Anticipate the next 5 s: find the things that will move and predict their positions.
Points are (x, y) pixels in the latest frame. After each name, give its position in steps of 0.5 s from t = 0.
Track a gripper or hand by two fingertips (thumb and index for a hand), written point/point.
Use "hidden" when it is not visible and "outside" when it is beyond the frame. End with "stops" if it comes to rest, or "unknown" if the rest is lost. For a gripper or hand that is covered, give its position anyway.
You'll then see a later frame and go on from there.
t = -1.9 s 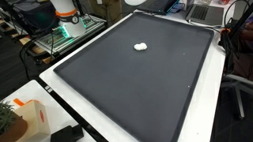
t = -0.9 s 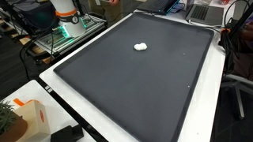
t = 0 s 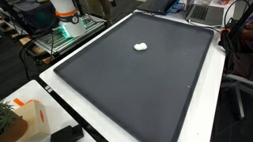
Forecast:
gripper: (115, 6)/outside (124, 1)/outside (129, 10)/(140, 2) (132, 32)/(144, 23) (134, 34)/(145, 25) (134, 34)/(145, 25) (130, 34)/(142, 26) (132, 26)/(143, 20) (129, 27)/(141, 22) (129, 26)/(142, 22) (129, 28)/(142, 25)

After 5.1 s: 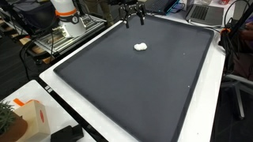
gripper: (129, 29)/(142, 26) (132, 36)/(145, 33) (133, 42)/(145, 38) (135, 42)/(147, 38) (138, 40)/(149, 33) (134, 32)/(144, 24) (135, 30)/(145, 22) (140, 23)/(149, 17) (135, 20)/(145, 14) (136, 20)/(146, 13) (138, 21)/(147, 17)

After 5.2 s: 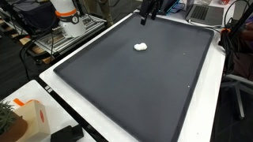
gripper: (143, 26)/(152, 21) (155, 34)/(166, 29) (155, 34)/(166, 28) (156, 36)/(167, 31) (150, 40)/(160, 35) (151, 46)/(161, 40) (150, 48)/(160, 42) (140, 56)/(155, 52) (142, 58)/(158, 55) (136, 51)/(151, 48) (132, 49)/(149, 47)

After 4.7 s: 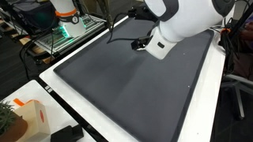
gripper: (134, 49)/(150, 46) (132, 49)/(149, 47) (130, 53)/(148, 53) (122, 52)/(140, 52) (123, 47)/(141, 45) (123, 32)/(139, 24) (115, 18)/(128, 10) (113, 11)/(125, 3) (121, 4)/outside (121, 3)/outside (115, 3)/outside

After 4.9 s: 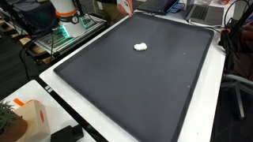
white plastic dough scraper: (124, 4) (127, 3) (123, 5) (121, 5) (121, 5) (121, 5) (129, 10) (132, 19) (131, 22) (131, 25) (132, 27)
human hand: (132, 11)/(130, 16) (127, 11)/(130, 14) (123, 15)/(127, 17) (110, 6)/(113, 9) outside outside outside outside outside outside outside
gripper: (115, 4)/outside (115, 3)/outside (120, 6)/(122, 5) (120, 7)/(121, 7) (120, 6)/(121, 6) (120, 6)/(121, 6) (132, 12)/(133, 12) (133, 22)/(134, 22) (131, 24)/(132, 24) (132, 27)/(132, 27) (132, 29)/(132, 29)

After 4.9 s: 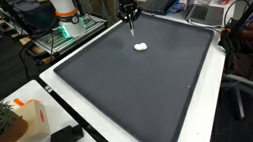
white plastic dough scraper: (132, 27) (133, 28) (136, 34) (137, 40) (137, 42) (137, 43) (137, 44) (138, 45) (137, 45) (136, 45) (135, 45)
gripper: (132, 29)/(132, 29) (132, 30)/(133, 30) (136, 34)/(137, 34) (137, 41)/(138, 41) (137, 42)/(137, 42) (137, 44)/(137, 44) (136, 45)/(137, 45) (136, 45)/(137, 45) (136, 45)/(136, 45) stops

